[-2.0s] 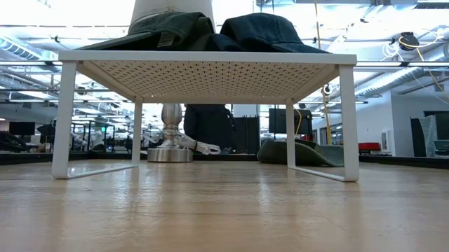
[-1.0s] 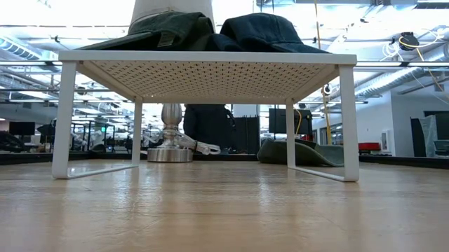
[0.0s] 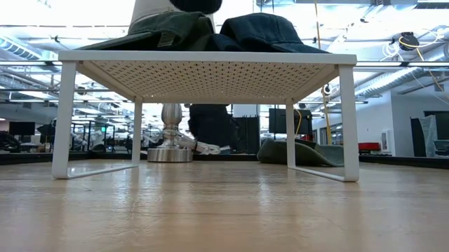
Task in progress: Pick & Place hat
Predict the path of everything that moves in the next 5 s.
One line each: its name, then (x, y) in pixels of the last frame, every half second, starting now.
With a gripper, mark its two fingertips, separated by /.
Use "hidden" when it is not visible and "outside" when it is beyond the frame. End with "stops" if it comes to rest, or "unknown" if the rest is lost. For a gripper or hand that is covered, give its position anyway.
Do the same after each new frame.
navy blue cap: (196, 4) hidden hidden hidden hidden (281, 17) (277, 18) (273, 18) (269, 19) (267, 21) (265, 21)
left gripper: outside outside outside outside outside outside outside outside (224, 16)/(228, 12) (224, 13)/(229, 9) (213, 17)/(222, 14)

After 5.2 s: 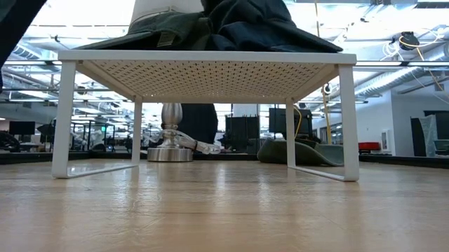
right gripper: outside outside outside outside outside outside outside (309, 81)/(326, 88) (321, 118)/(339, 120) (326, 140)/(346, 140) (333, 155)/(347, 154)

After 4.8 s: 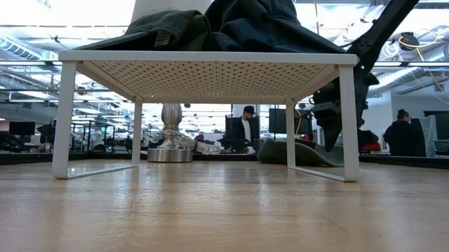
olive green cap: (300, 153) (302, 150) (310, 119) (315, 43) (300, 14) hidden hidden hidden hidden hidden hidden
right gripper: (328, 152)/(349, 150) (339, 152)/(344, 153) (337, 115)/(341, 117) (324, 53)/(327, 56) (307, 33)/(309, 36) outside outside outside outside outside outside

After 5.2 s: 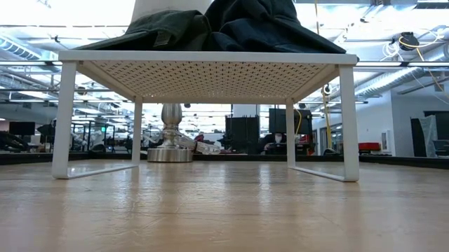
olive green cap: hidden hidden hidden hidden hidden hidden hidden hidden (116, 13) (127, 14) (139, 15)

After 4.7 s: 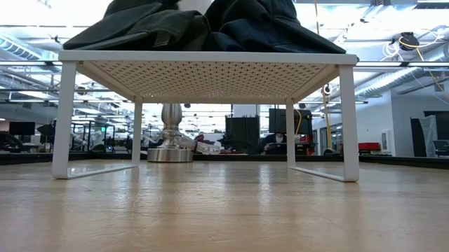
olive green cap: (130, 15) (145, 15) (147, 17) (151, 19) stops
left gripper: outside outside (196, 6)/(200, 4) (201, 15)/(206, 12) (202, 17)/(219, 12) (200, 14)/(224, 9) outside outside outside outside outside

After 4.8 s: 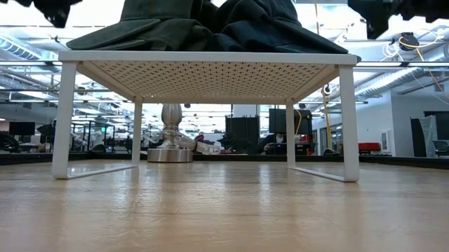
left gripper: outside outside (90, 29)/(79, 17) (91, 41)/(86, 32) (92, 46)/(88, 36) (96, 36)/(95, 25) (103, 46)/(100, 31) (101, 75)/(100, 47) (104, 85)/(100, 52) stops
right gripper: (369, 0)/(347, 2) (370, 2)/(347, 16) (370, 3)/(348, 27) (369, 4)/(348, 28) (367, 7)/(347, 32) (367, 10)/(347, 35) (367, 10)/(346, 37) (367, 10)/(346, 37) (360, 41)/(351, 69) (346, 63)/(342, 78) (342, 59)/(342, 74)

